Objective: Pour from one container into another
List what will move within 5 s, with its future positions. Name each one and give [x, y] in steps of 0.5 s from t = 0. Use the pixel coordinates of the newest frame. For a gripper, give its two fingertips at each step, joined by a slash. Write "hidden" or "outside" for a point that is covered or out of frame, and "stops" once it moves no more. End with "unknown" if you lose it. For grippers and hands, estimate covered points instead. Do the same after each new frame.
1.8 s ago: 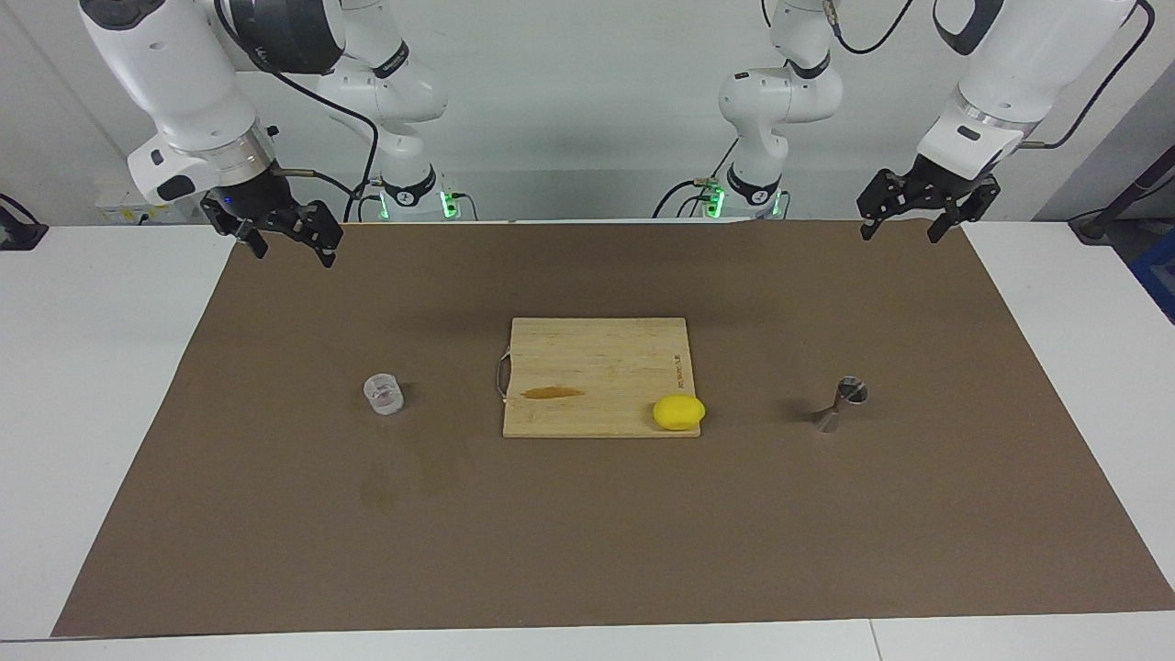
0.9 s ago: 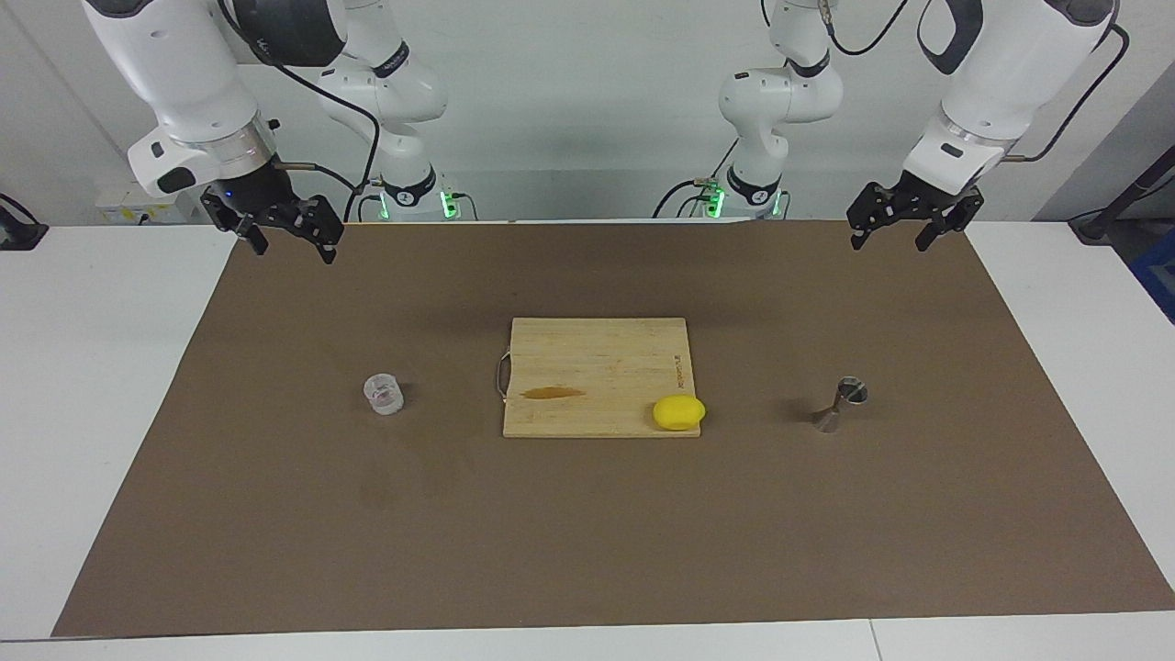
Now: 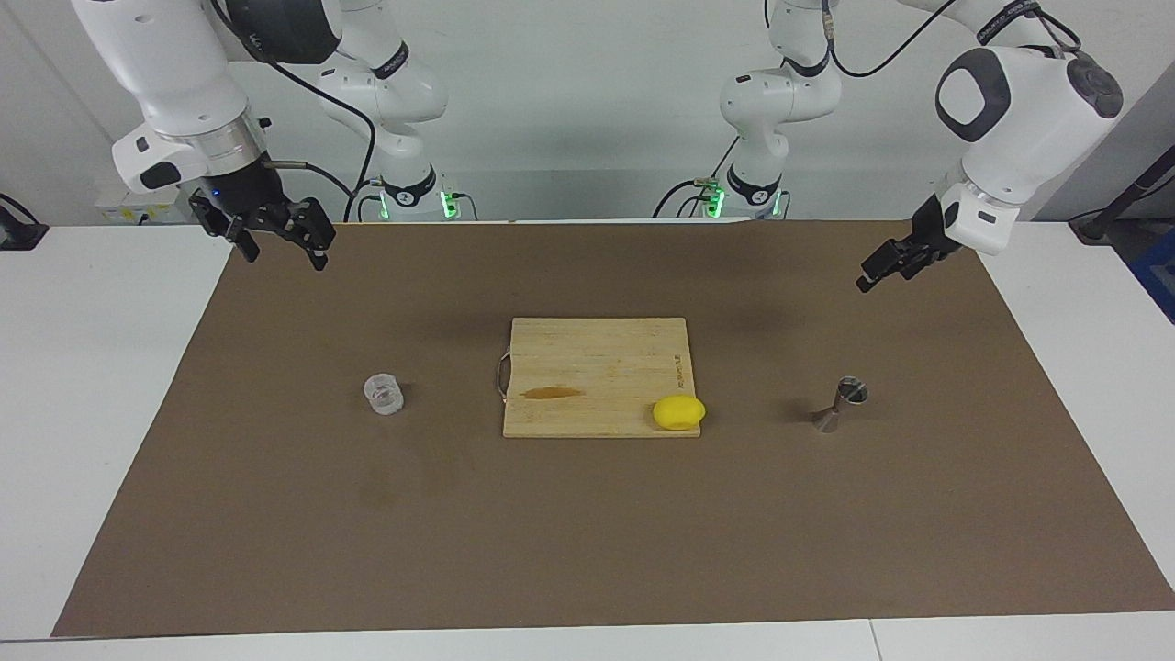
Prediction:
robot's left gripper: [864, 287]/[903, 275] [885, 310]/[895, 295] [886, 327]/[877, 308] [900, 330]/[879, 310] [907, 333]/[875, 313] [917, 339]/[876, 319] [906, 354]/[857, 333] [890, 371]/[838, 348] [889, 381]/[835, 360] [890, 393]/[835, 375] [883, 402]/[828, 385]

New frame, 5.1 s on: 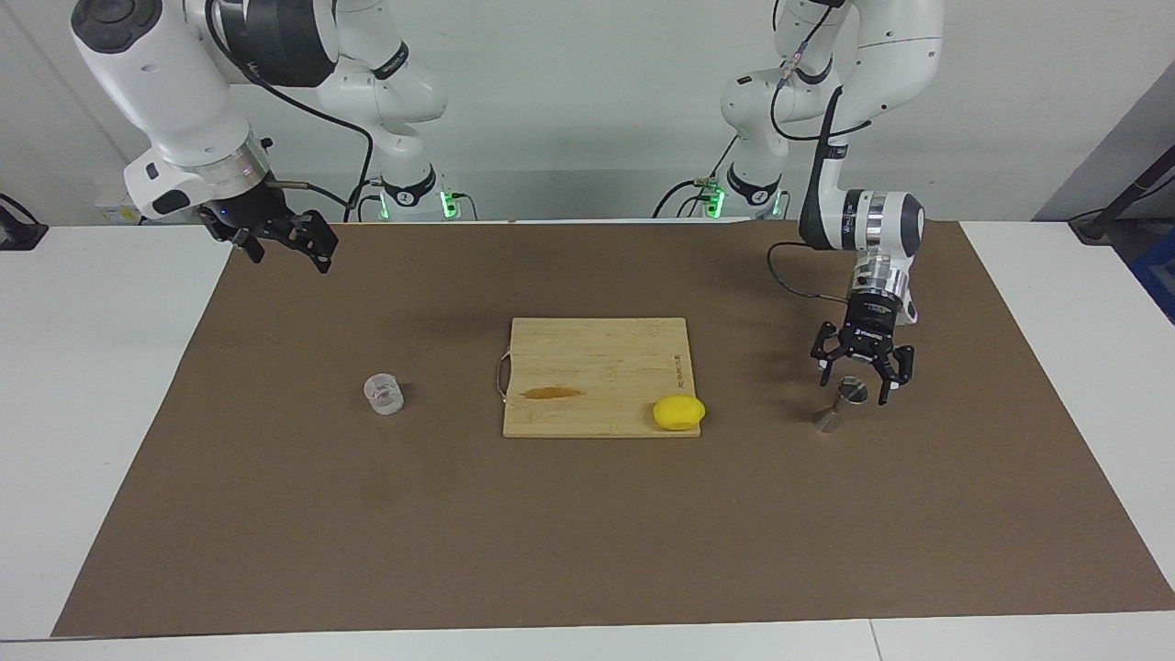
metal jigger: [843, 406] [843, 406] [843, 406] [797, 400] [741, 391] [672, 372] [606, 352] [561, 345] [551, 356] stops
robot's left gripper: [884, 403]/[829, 386] [880, 404]/[834, 390] [872, 405]/[841, 396] [836, 406]/[806, 394] [781, 396]/[750, 380] [684, 369]/[657, 350] [591, 334]/[571, 313] [567, 351]/[549, 330] [556, 361]/[540, 340] stops
robot's right gripper: [262, 257]/[324, 267] [262, 255]/[324, 265] [262, 255]/[324, 265] [259, 255]/[320, 265] [257, 254]/[318, 264] [256, 253]/[318, 263] [259, 254]/[312, 269] [289, 243]/[320, 278] [305, 244]/[307, 290] [316, 306]/[308, 357] [344, 366]/[335, 415]

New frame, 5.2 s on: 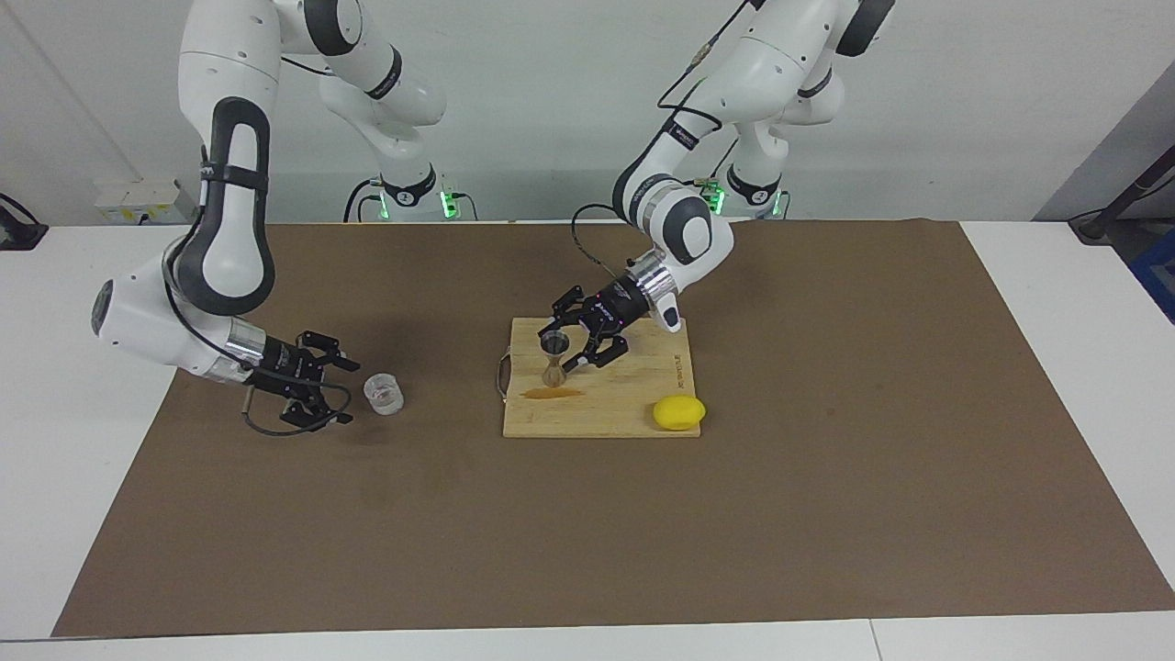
small clear cup: [384, 393] [384, 393] [384, 393] [384, 393] [388, 389] [393, 384] [430, 370] [477, 357] [511, 345] [523, 342] [521, 344]
robot's left gripper: [563, 369]/[541, 341] [572, 373]/[542, 335] [563, 368]/[535, 330] [578, 359]/[545, 321] [691, 375]/[639, 343] [820, 409]/[763, 387] [901, 411]/[877, 393] [898, 380]/[925, 359] [895, 304]/[953, 297] [890, 244]/[952, 237] [896, 236]/[957, 230]
robot's right gripper: [356, 371]/[350, 419] [378, 375]/[371, 420] [391, 371]/[383, 415] [394, 370]/[387, 412] [396, 382]/[392, 406] [401, 379]/[397, 403] [438, 365]/[434, 390] [479, 356]/[476, 381] [512, 345]/[511, 369] stops

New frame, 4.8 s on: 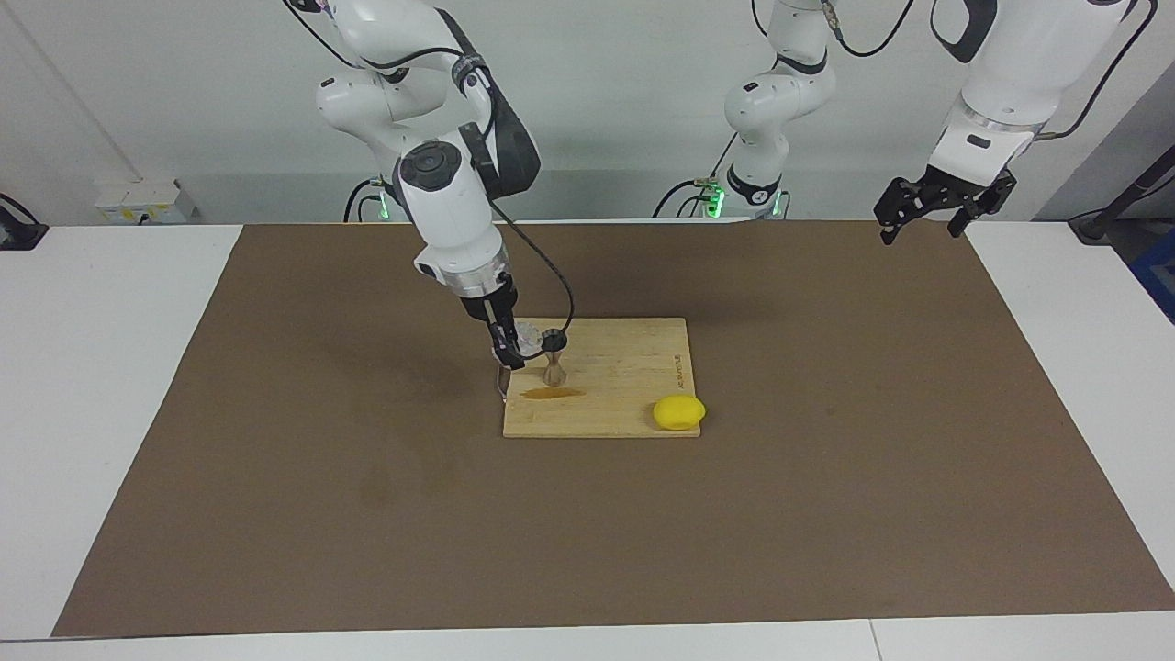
small clear cup: [523, 343] [518, 345] [518, 344] [521, 343] [521, 343] [521, 343] [521, 344] [507, 348] [473, 360] [416, 380] [383, 391]
robot's right gripper: [514, 344]/[518, 366] [512, 345]/[521, 366] [515, 344]/[527, 363] [516, 344]/[530, 362] [517, 344]/[530, 362] [516, 345]/[529, 363] [519, 343]/[529, 363] [517, 344]/[522, 367] [475, 359]/[472, 384] [419, 377]/[415, 402] [392, 386]/[388, 410]

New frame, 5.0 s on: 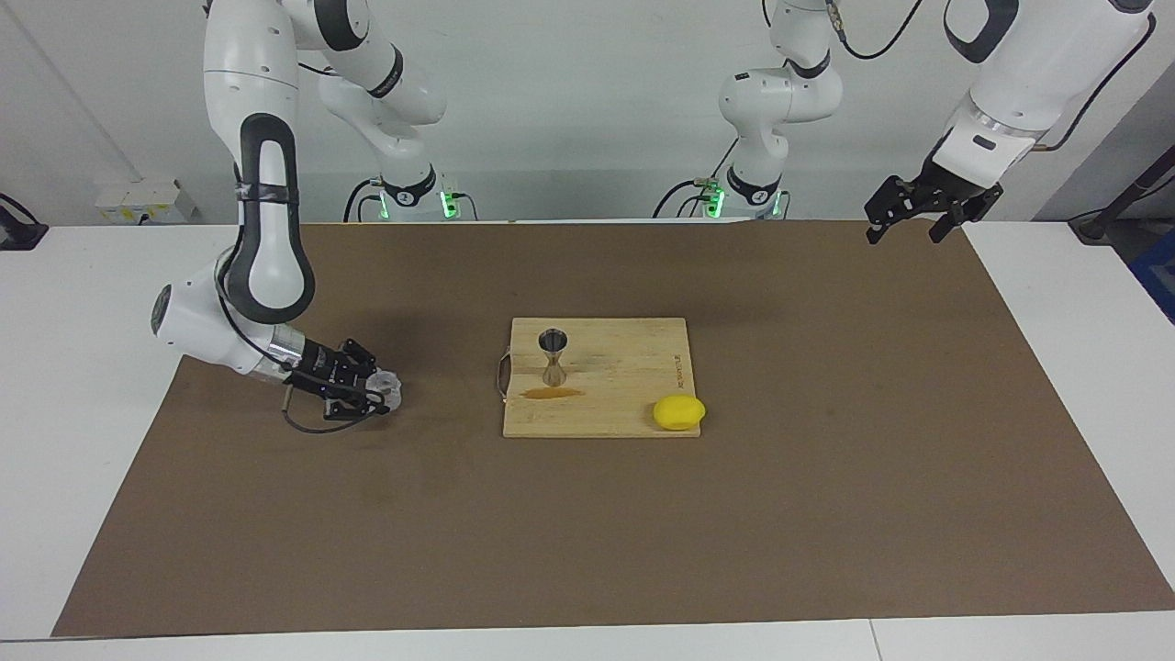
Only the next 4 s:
robot's right gripper: [391, 386]/[388, 410] [388, 384]/[383, 413] [357, 372]/[352, 415] [328, 359]/[345, 393] [332, 362]/[377, 378] [304, 326]/[361, 331] [237, 242]/[303, 248] [236, 243]/[300, 251] [249, 252]/[311, 259]

